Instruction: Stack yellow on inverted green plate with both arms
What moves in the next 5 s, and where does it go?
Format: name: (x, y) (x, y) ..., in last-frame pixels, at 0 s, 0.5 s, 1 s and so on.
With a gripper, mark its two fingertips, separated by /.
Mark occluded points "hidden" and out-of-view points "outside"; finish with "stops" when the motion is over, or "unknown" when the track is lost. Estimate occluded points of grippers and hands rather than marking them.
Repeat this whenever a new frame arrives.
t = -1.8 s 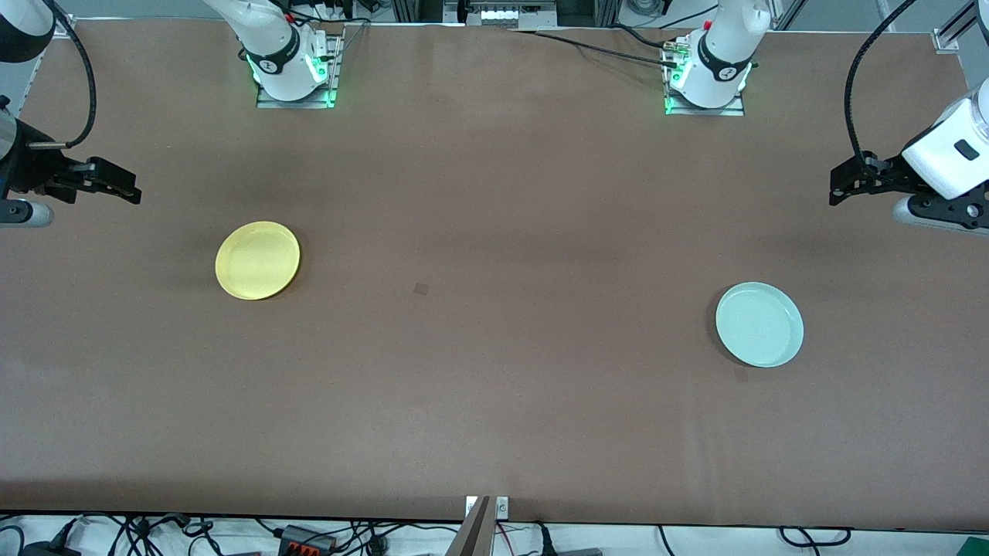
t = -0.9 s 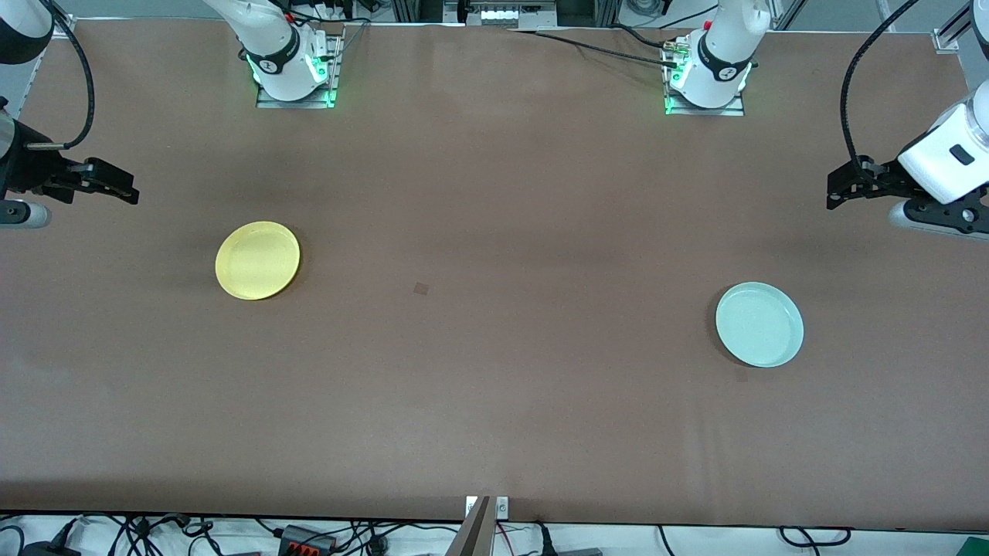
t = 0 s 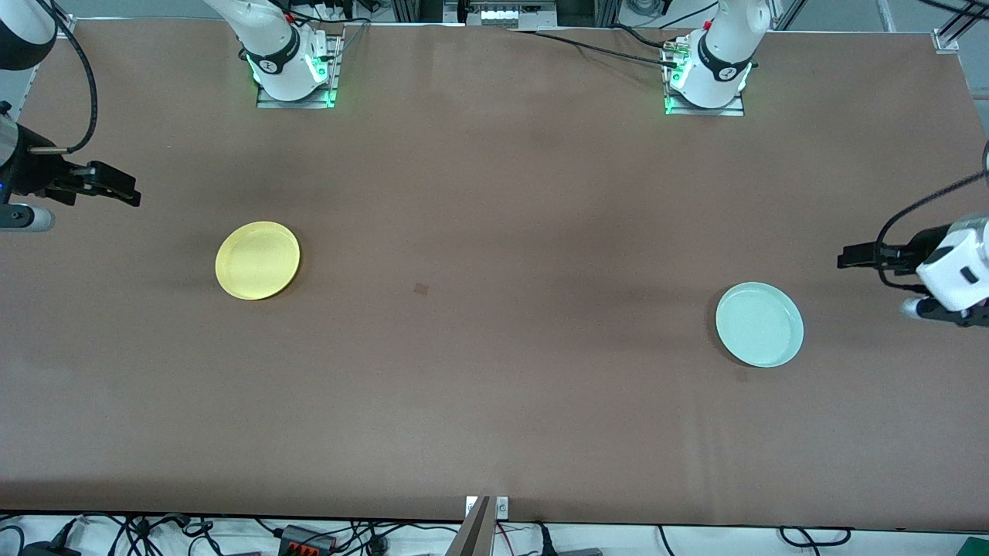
pale green plate: (759, 324) (759, 324) (759, 324) (759, 324) (766, 326) (791, 305) (761, 293) (697, 291) (652, 291) (632, 292) (612, 293)
robot's left gripper: (841, 262)/(894, 269) (815, 304)/(857, 317) (782, 319)/(810, 332) (785, 332)/(798, 338) (798, 339)/(799, 340) (831, 327)/(832, 327) (847, 309)/(849, 310) (770, 305)/(772, 306) (666, 291)/(667, 291) (624, 277)/(625, 277) (621, 281)/(622, 280)
robot's right gripper: (76, 200)/(135, 201) (124, 226)/(179, 225) (139, 244)/(189, 244) (166, 232)/(212, 233) (187, 233)/(227, 236) (192, 243)/(227, 247) (204, 246)/(227, 249) (213, 251)/(215, 251) (190, 256)/(191, 256) (182, 260)/(183, 260) (209, 271)/(210, 271)

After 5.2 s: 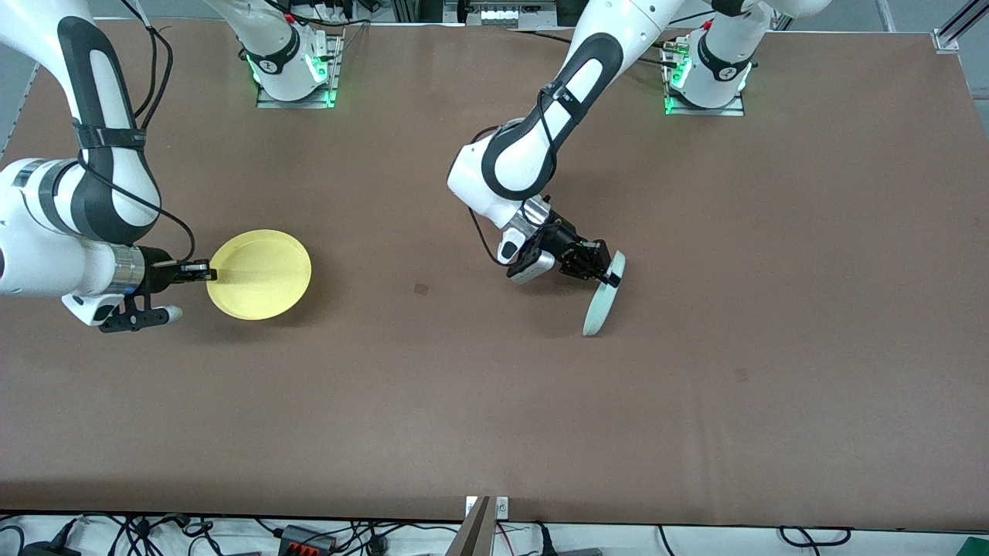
yellow plate: (258, 273) (258, 272) (257, 270) (280, 272) (333, 276) (422, 277) (505, 280) (562, 283) (573, 298) (579, 304) (583, 307)
pale green plate: (604, 293) (588, 296) (578, 300) (583, 306) (583, 306) (583, 306) (583, 306) (583, 306) (583, 306) (583, 306) hidden
robot's left gripper: (617, 284)/(618, 284) (600, 292)/(604, 291) (546, 290)/(571, 286) (509, 293)/(550, 287) (571, 310)/(621, 308) (677, 323)/(732, 327) (725, 276)/(783, 282) (749, 210)/(811, 216) (783, 205)/(841, 217) (787, 191)/(842, 203) (806, 178)/(865, 192)
robot's right gripper: (211, 275)/(212, 275) (212, 274)/(213, 274) (210, 271)/(211, 271) (209, 272)/(210, 272) (256, 281)/(257, 280) (377, 279)/(378, 279) (464, 281)/(465, 281) (519, 277)/(520, 277) (530, 289)/(531, 289) (537, 294)/(538, 294) (542, 296)/(543, 296)

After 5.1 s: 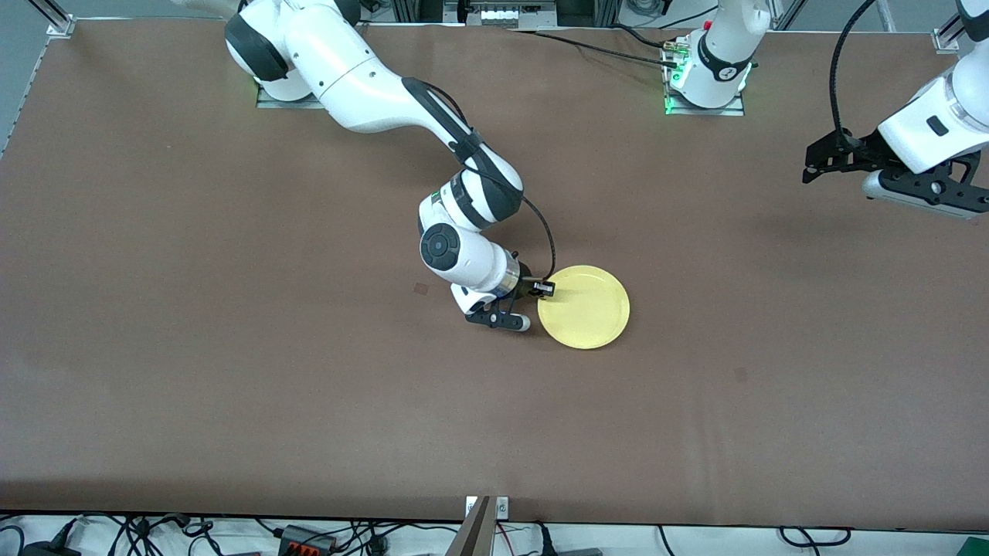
robot's left gripper: (806, 179)/(865, 193) (803, 202)/(861, 216) (806, 210)/(864, 223) (805, 209)/(863, 222) (803, 209)/(861, 222) (800, 209)/(858, 221) (801, 209)/(860, 221) (803, 209)/(862, 221) (803, 209)/(862, 221) (806, 208)/(865, 220) (806, 204)/(866, 214)
robot's right gripper: (542, 296)/(543, 296) (529, 289)/(554, 293) (433, 285)/(480, 288) (315, 294)/(369, 298) (224, 317)/(277, 325) (105, 290)/(161, 297) (31, 249)/(91, 256) (38, 223)/(99, 227) (61, 212)/(120, 214) (56, 204)/(116, 207) (55, 206)/(116, 209)

